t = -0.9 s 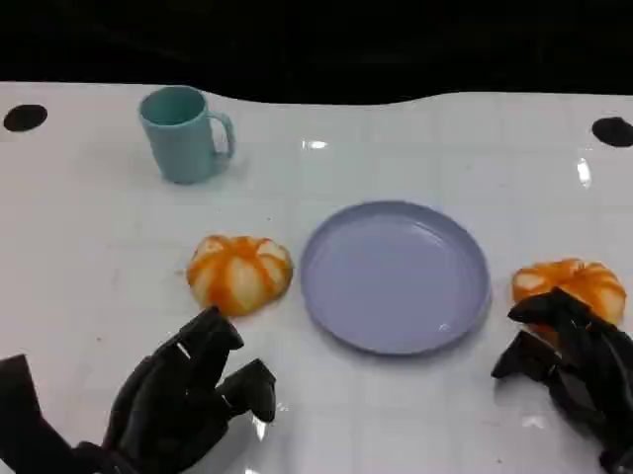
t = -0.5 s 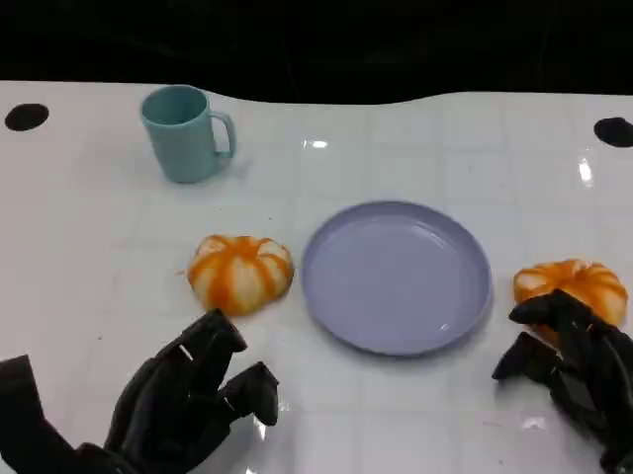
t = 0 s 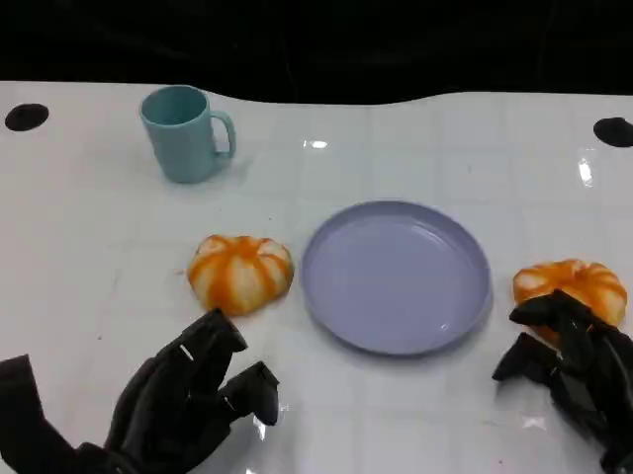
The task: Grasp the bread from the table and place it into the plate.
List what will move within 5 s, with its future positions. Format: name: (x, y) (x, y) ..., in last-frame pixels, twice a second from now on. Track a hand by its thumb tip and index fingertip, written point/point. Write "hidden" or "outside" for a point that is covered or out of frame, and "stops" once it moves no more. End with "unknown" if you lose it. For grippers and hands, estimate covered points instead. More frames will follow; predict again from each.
orange-striped bread roll: (240, 275) (240, 275) (240, 275) (240, 275) (240, 275) (240, 275) (240, 275) (248, 268) (266, 238) (283, 208) (323, 173)
left robot hand: (271, 424)/(244, 348) (271, 420)/(244, 344) (259, 377)/(256, 327) (249, 344)/(265, 298) (242, 348)/(264, 229) (230, 331)/(266, 211) (228, 315)/(263, 223) (234, 294)/(259, 230) (249, 270)/(274, 208) (264, 246)/(288, 186) (299, 217)/(325, 158)
right robot hand: (494, 378)/(509, 317) (494, 375)/(511, 316) (486, 376)/(504, 316) (480, 376)/(497, 316) (480, 374)/(496, 315) (484, 372)/(501, 313) stops

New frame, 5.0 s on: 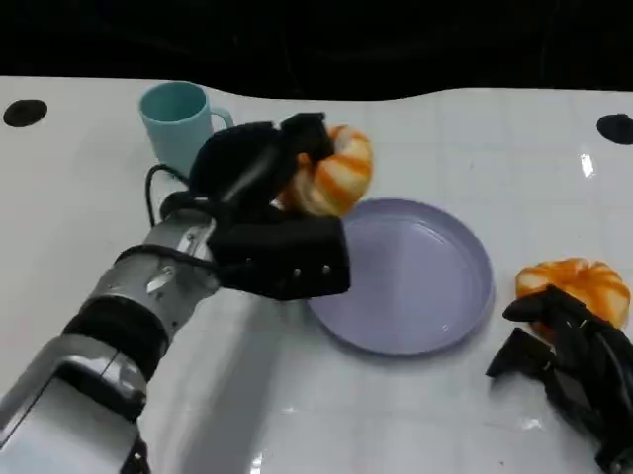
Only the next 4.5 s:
orange-striped bread roll: (323, 173) (397, 212) (417, 226) (420, 235) (423, 253) (426, 277) (426, 292) (424, 293) stops
left robot hand: (299, 217)/(325, 158) (368, 241)/(401, 189) (389, 250)/(423, 203) (388, 252)/(430, 205) (376, 249)/(419, 193) (355, 242)/(394, 173) (334, 251)/(360, 175) (310, 283)/(311, 211) (287, 315)/(261, 246) (273, 335)/(231, 268)

